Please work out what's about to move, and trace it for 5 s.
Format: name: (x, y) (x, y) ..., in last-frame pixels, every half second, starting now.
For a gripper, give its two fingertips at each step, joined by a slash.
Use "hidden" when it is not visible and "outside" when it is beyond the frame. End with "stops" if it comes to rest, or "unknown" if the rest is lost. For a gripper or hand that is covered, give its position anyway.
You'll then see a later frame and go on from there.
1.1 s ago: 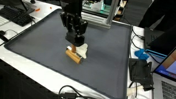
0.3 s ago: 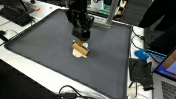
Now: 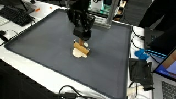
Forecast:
wooden dough roller with black mount: (81, 43) (82, 42) (83, 40) (83, 35) (88, 26) (93, 15) (98, 5) (102, 3) (102, 3) stops
black robot gripper: (77, 28)/(85, 32) (77, 28)/(86, 31) (78, 26)/(86, 29) (78, 17)/(87, 20) outside outside outside outside outside outside outside

